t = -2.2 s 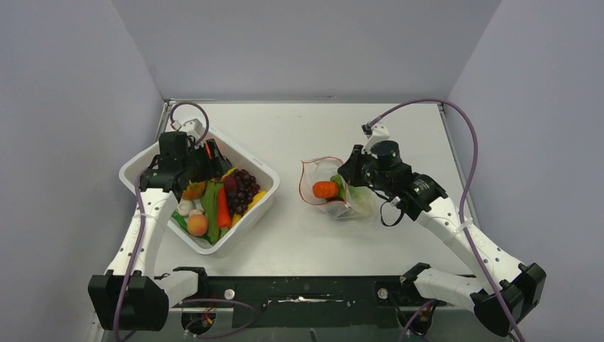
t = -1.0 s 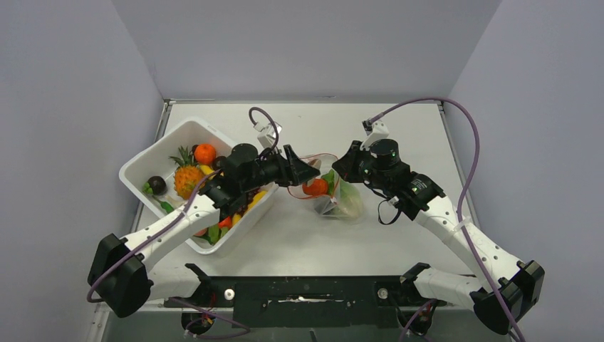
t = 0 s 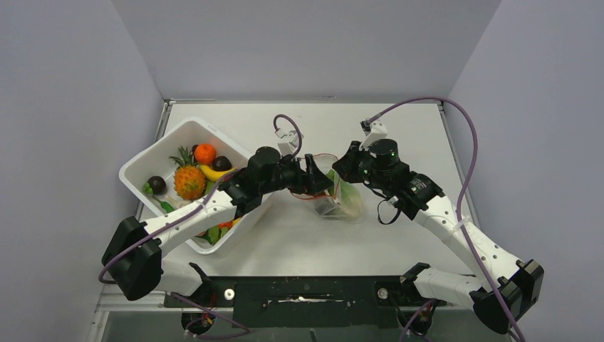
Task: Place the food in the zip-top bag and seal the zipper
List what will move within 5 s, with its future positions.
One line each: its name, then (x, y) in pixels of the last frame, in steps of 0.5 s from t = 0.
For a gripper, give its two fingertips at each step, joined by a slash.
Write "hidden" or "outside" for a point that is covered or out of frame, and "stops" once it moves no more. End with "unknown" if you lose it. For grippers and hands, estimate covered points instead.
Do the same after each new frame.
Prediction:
white toy mushroom: (327, 192) (332, 195) (337, 196) (338, 197) (339, 197) (338, 196) (342, 197) stops
robot's left gripper: (318, 180)/(332, 183) (303, 174)/(318, 176) (240, 158)/(256, 154) (189, 175)/(209, 165) (185, 163)/(201, 154) (193, 152)/(203, 140) (191, 158)/(203, 146) (196, 156)/(208, 145) stops

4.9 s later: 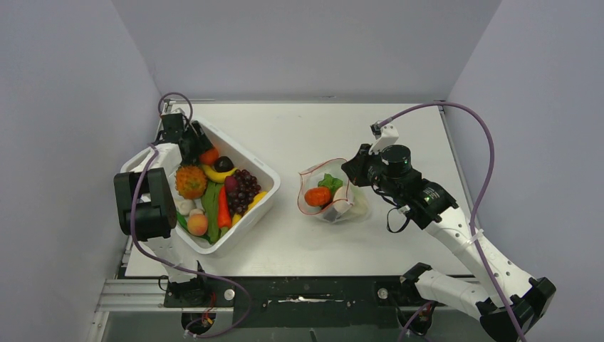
round orange fruit: (209, 155) (208, 155) (207, 154) (210, 155) (231, 158) (270, 163) (304, 176) (312, 186) (312, 199) (313, 200) (317, 206)
robot's left gripper: (199, 155)/(211, 147) (199, 156)/(211, 149) (197, 154)/(210, 146) (196, 155)/(209, 147) (217, 157)/(229, 153) (258, 155)/(269, 156) (297, 170)/(307, 174) (305, 176)/(316, 180) (302, 175)/(317, 180) (293, 170)/(309, 176) (257, 167)/(274, 167)

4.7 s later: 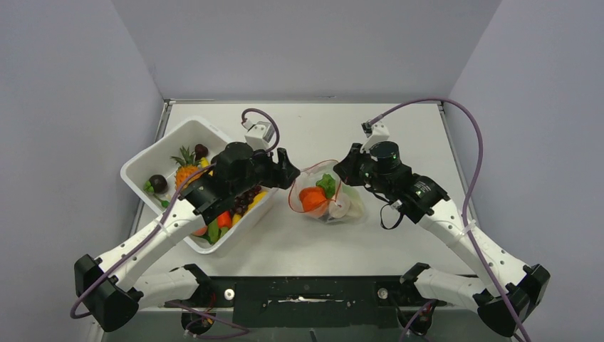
clear zip-top bag with red zipper: (327, 193) (330, 194) (330, 194) (330, 194) (330, 193) (330, 193) (329, 190) (326, 185) (325, 182) (327, 181) (321, 185)
white toy mushroom: (339, 205) (342, 206) (342, 207) (342, 207) (342, 207) (342, 206) (341, 203) (337, 198) (336, 195) (338, 193) (331, 198)
toy carrot with green top: (224, 213) (224, 213) (224, 213) (224, 213) (223, 210) (222, 204) (231, 190) (256, 170) (280, 158) (303, 163) (311, 162)
robot's left gripper: (280, 166)/(298, 170) (233, 167)/(247, 164) (208, 186)/(217, 182) (217, 196)/(225, 192) (220, 197)/(224, 195) (217, 188)/(221, 186) (215, 168)/(219, 166) (243, 144)/(247, 143) (282, 137)/(284, 138) (299, 138)/(302, 141) (302, 135)/(305, 136)
robot's right gripper: (336, 168)/(336, 168) (338, 168)/(338, 168) (338, 168)/(338, 168) (338, 167)/(338, 167) (338, 167)/(338, 167) (339, 167)/(339, 167) (338, 163)/(338, 163) (334, 158)/(334, 158) stops

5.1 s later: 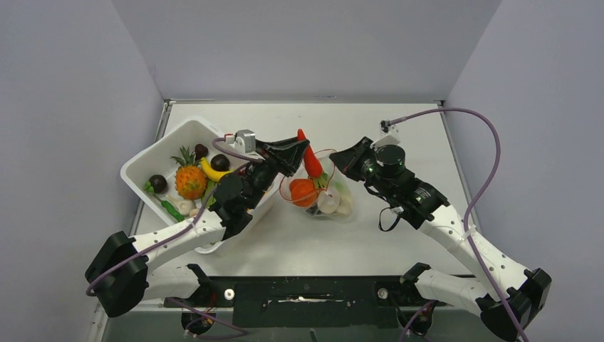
clear zip-top bag with red zipper: (319, 186) (330, 189) (333, 191) (332, 185) (331, 183) (331, 184) (333, 187) (332, 186) (327, 183) (323, 181) (319, 179)
white toy mushroom: (328, 200) (343, 198) (347, 198) (347, 191) (347, 189) (347, 191) (349, 196) (347, 201) (340, 201) (337, 198) hidden
round orange fruit: (303, 193) (318, 207) (320, 209) (318, 201) (316, 198) (316, 200) (318, 203) (315, 198) (312, 192) stops
toy carrot with green top: (312, 162) (321, 181) (325, 185) (326, 181) (327, 179) (329, 181) (330, 182) (332, 181) (332, 179) (329, 177) (327, 175)
robot's left gripper: (303, 138)/(306, 139) (306, 160)/(310, 160) (313, 166)/(316, 166) (314, 173)/(320, 173) (297, 185)/(309, 185) (286, 180)/(296, 180) (297, 181)/(306, 181) (306, 180)/(306, 180) (312, 172)/(312, 172) (302, 162)/(302, 162) (296, 158)/(296, 158)
robot's right gripper: (332, 156)/(332, 156) (334, 156)/(334, 156) (335, 155)/(335, 155) (336, 154)/(336, 154) (339, 156)/(339, 156) (341, 157)/(341, 157) (341, 157)/(341, 157) (342, 164)/(342, 164) (348, 166)/(348, 166) (338, 170)/(339, 169) (336, 184)/(347, 178)

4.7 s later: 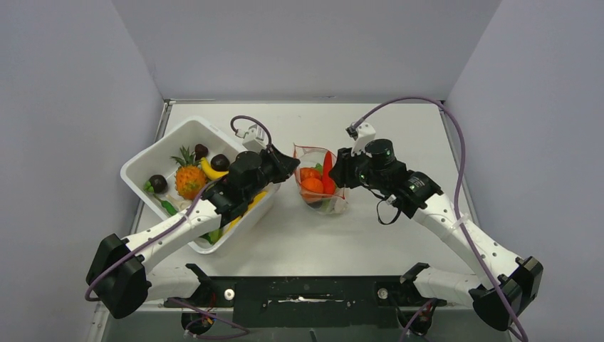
clear zip-top bag with red zipper: (321, 180) (318, 178) (317, 177) (326, 177) (322, 191) (326, 201) (326, 206) (325, 210) (325, 214) (325, 218) (325, 219)
white toy mushroom: (335, 197) hidden hidden hidden hidden (356, 213) (356, 213) (356, 214) (354, 217) (352, 221) (351, 224)
round orange fruit: (312, 189) (311, 188) (311, 187) (318, 181) (313, 201) (314, 209) (312, 213) (310, 217) (308, 215) stops
toy carrot with green top: (328, 177) (326, 174) (326, 172) (333, 171) (325, 186) (331, 196) (329, 200) (327, 204) (327, 206) (326, 209) (326, 212)
robot's left gripper: (298, 160)/(298, 160) (295, 158)/(295, 158) (295, 157)/(295, 157) (293, 156)/(293, 156) (288, 149)/(296, 153) (307, 162)/(314, 190) (330, 172)/(328, 204) (337, 178)/(335, 205) (335, 191)/(335, 191) (331, 196)/(331, 196) (331, 197)/(331, 197)
robot's right gripper: (331, 173)/(338, 171) (336, 198)/(346, 189) (338, 190)/(346, 183) (348, 172)/(349, 171) (350, 186)/(352, 185) (346, 190)/(347, 189) (341, 195)/(342, 193) (338, 195)/(339, 193) (339, 194)/(340, 193) (340, 206)/(346, 194) (338, 196)/(338, 195)

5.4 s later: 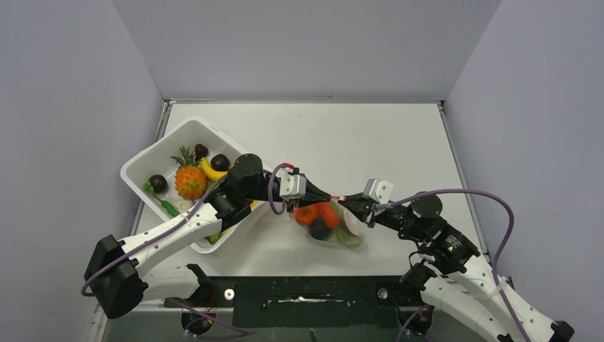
clear zip-top bag with red zipper: (326, 219) (325, 217) (324, 219) (324, 220) (325, 222) (325, 222) (326, 223) (325, 223) (325, 218) (332, 212) (338, 205)
white toy mushroom: (353, 222) (352, 217) (351, 218) (350, 218) (353, 220) (353, 217) (351, 219) (351, 218) (353, 210) (358, 203) (363, 197)
round orange fruit: (306, 214) (306, 219) (305, 221) (304, 222) (306, 220) (308, 222) (306, 220) (306, 220) (311, 220) (319, 213) (329, 206)
toy carrot with green top: (326, 212) (322, 209) (321, 212) (323, 214) (325, 216) (328, 216) (325, 216) (325, 215) (329, 212) (337, 207) (346, 201)
robot's right gripper: (338, 198)/(338, 197) (337, 201)/(337, 201) (334, 201)/(334, 201) (332, 203)/(332, 203) (337, 203)/(337, 203) (345, 198)/(345, 198) (342, 200)/(346, 194) (339, 199)/(339, 199) (347, 189)/(347, 189) (361, 178)/(361, 178) (373, 170)/(373, 170)

